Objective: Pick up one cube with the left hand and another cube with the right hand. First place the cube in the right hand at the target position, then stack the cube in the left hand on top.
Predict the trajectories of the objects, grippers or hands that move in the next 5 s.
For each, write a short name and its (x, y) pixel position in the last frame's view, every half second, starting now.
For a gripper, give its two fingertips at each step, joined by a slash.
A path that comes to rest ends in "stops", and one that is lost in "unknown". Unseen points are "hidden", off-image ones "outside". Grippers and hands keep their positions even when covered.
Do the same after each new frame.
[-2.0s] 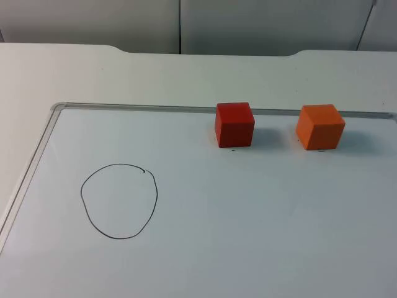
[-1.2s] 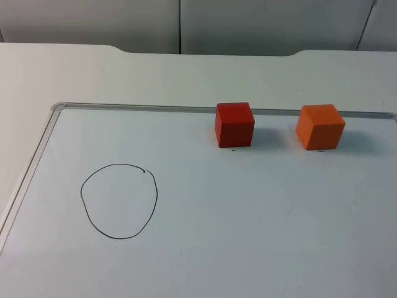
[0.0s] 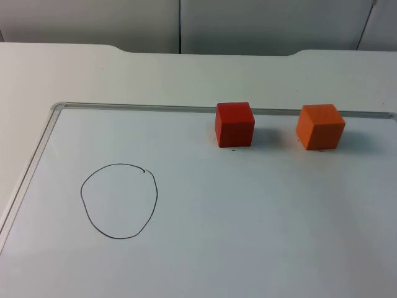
right gripper: outside (314, 73)/(386, 73) (300, 95)/(369, 97) (291, 121)/(354, 124) outside outside outside outside outside outside outside

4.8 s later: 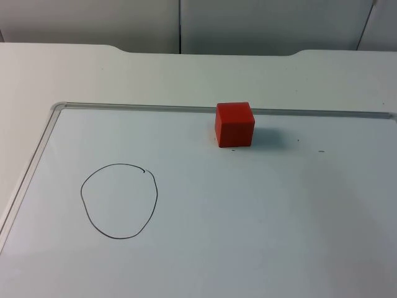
red cube: (234, 125) (234, 125) (234, 125) (234, 125) (234, 125) (234, 125) (234, 125) (235, 125) (235, 125) (236, 125) (237, 112)
left gripper: outside outside outside outside (191, 71)/(254, 76) (193, 88)/(257, 88) (195, 105)/(261, 101) (199, 120)/(263, 112) (206, 123)/(261, 117) (213, 127)/(259, 123) (219, 115)/(258, 115)

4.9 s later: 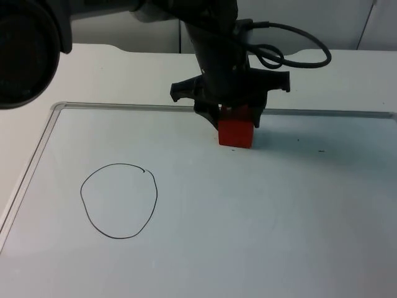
orange cube: hidden hidden hidden hidden hidden hidden hidden hidden (138, 129) (125, 163) (120, 181)
red cube: (236, 125) (240, 60) (243, 21) hidden hidden hidden hidden hidden (2, 10) stops
left gripper: (219, 130)/(257, 128) (218, 57)/(264, 63) (218, 14)/(269, 24) outside outside outside outside outside outside outside outside
right gripper: outside outside outside outside outside outside outside outside (120, 145)/(156, 117) (108, 181)/(143, 152) (105, 198)/(138, 169)

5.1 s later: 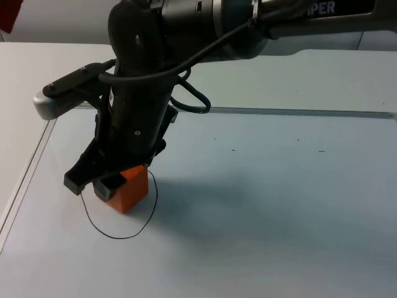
red cube: (2, 7) (2, 7) (2, 7) (3, 4) (41, 39) (79, 74) (100, 119) (112, 138) (113, 150) (114, 152) (113, 157)
left gripper: outside outside outside outside outside (57, 58)/(106, 84) (80, 104)/(125, 132) (93, 124)/(136, 152) (95, 137)/(136, 164) (96, 139)/(137, 166) (95, 144)/(136, 172)
right gripper: (104, 201)/(138, 171) (104, 202)/(138, 171) (88, 210)/(146, 164) (112, 106)/(176, 68) outside outside outside outside outside outside outside

